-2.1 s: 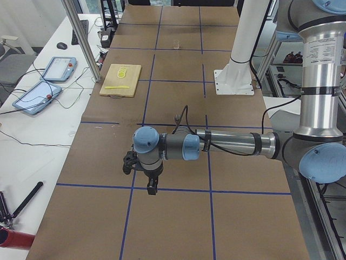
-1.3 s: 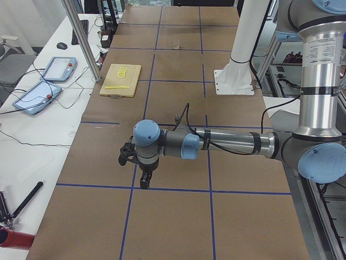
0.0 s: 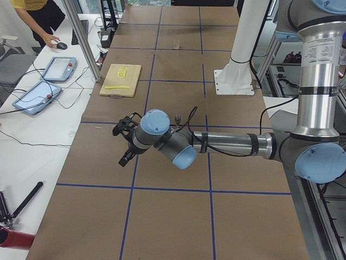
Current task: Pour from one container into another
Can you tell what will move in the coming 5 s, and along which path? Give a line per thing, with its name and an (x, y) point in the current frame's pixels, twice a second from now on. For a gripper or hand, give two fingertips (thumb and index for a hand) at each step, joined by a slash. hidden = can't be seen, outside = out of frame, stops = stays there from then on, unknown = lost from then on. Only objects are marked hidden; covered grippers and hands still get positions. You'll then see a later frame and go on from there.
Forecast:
hand on the left: (58, 42)/(61, 41) (60, 42)/(63, 42) (62, 42)/(66, 44) (63, 42)/(68, 45) (63, 42)/(68, 45) (64, 41)/(69, 44) (69, 35)/(74, 38) (74, 29)/(80, 31) (79, 24)/(85, 25) (79, 24)/(85, 25) (73, 30)/(79, 32)
robot's left gripper: (123, 162)/(137, 147) (126, 138)/(141, 127) (133, 123)/(144, 111) (147, 118)/(155, 106) (156, 118)/(162, 106) (167, 119)/(172, 108) (172, 123)/(176, 112) (173, 127)/(177, 115) (173, 129)/(177, 118) (173, 129)/(177, 118) (173, 129)/(176, 121)

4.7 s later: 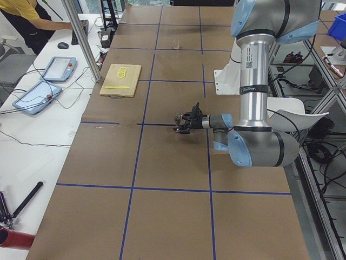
steel jigger: (177, 123) (177, 123) (177, 123) (177, 123) (177, 123) (177, 122) (179, 115) (182, 104) (184, 91) (182, 77) hidden
hand on the left: (79, 24)/(85, 25) (69, 34)/(74, 36) (63, 40)/(67, 43) (64, 36)/(68, 39) (65, 32)/(69, 35) (69, 31)/(74, 34) (69, 34)/(74, 37) (66, 39)/(70, 42) (63, 42)/(68, 45) stops
robot's left gripper: (173, 129)/(177, 119) (173, 128)/(175, 121) (173, 128)/(175, 121) (174, 127)/(176, 121) (174, 127)/(175, 121) (174, 125)/(174, 122) (174, 122)/(174, 120) (176, 112)/(178, 109) (181, 93)/(184, 92) (178, 77)/(181, 77) (169, 67)/(172, 67)

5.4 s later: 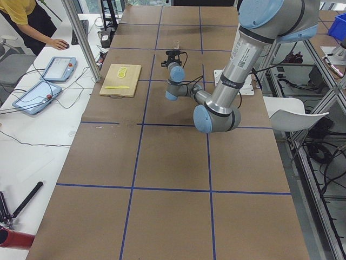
hand on the left: (63, 42)/(68, 45) (63, 42)/(68, 45) (60, 35)/(65, 38) (51, 12)/(54, 15) outside outside outside outside outside outside outside
robot's right gripper: (167, 6)/(165, 1) (167, 7)/(165, 3) (169, 14)/(166, 10) (170, 26)/(169, 21) (172, 35)/(172, 30) (175, 40)/(175, 34) (176, 43)/(177, 36) (176, 45)/(177, 39) (176, 49)/(176, 42) stops

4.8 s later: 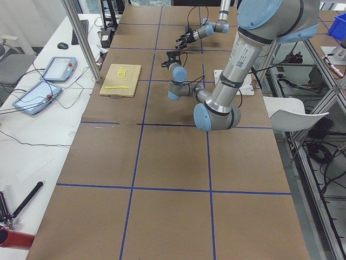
small clear glass cup: (176, 44) (176, 44) (176, 44) (175, 43) (173, 39) (171, 35) (169, 35) (168, 37) (168, 40) (169, 42) (170, 43)
robot's right gripper: (176, 49)/(176, 43) (175, 49)/(175, 45) (174, 48)/(175, 44) (173, 46)/(173, 43) (169, 43)/(169, 39) (168, 39)/(167, 34) (166, 40)/(164, 35) (164, 43)/(162, 37) (166, 45)/(164, 39) (167, 47)/(165, 41) (167, 49)/(165, 42)

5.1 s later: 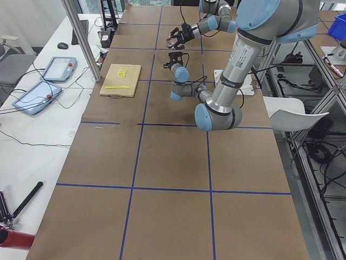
small clear glass cup: (170, 43) (170, 42) (170, 42) (170, 42) (170, 42) (170, 42) (170, 42) (170, 42) (170, 42) (168, 39) (166, 36)

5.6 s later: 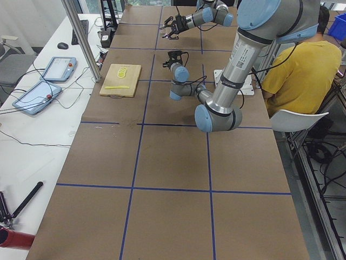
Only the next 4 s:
steel jigger: hidden hidden hidden (169, 86) (165, 94) (162, 104) (164, 113) (166, 119) (169, 121)
small clear glass cup: (164, 33) (162, 31) (159, 29) (157, 27) stops
robot's left gripper: (168, 62)/(171, 62) (165, 63)/(168, 63) (161, 73)/(164, 72) (167, 88)/(170, 87) (161, 98)/(164, 96) (160, 106)/(162, 104) (160, 115)/(162, 113) (162, 124)/(164, 122) (165, 125)/(166, 122)
robot's right gripper: (161, 39)/(159, 31) (155, 34)/(153, 27) stops

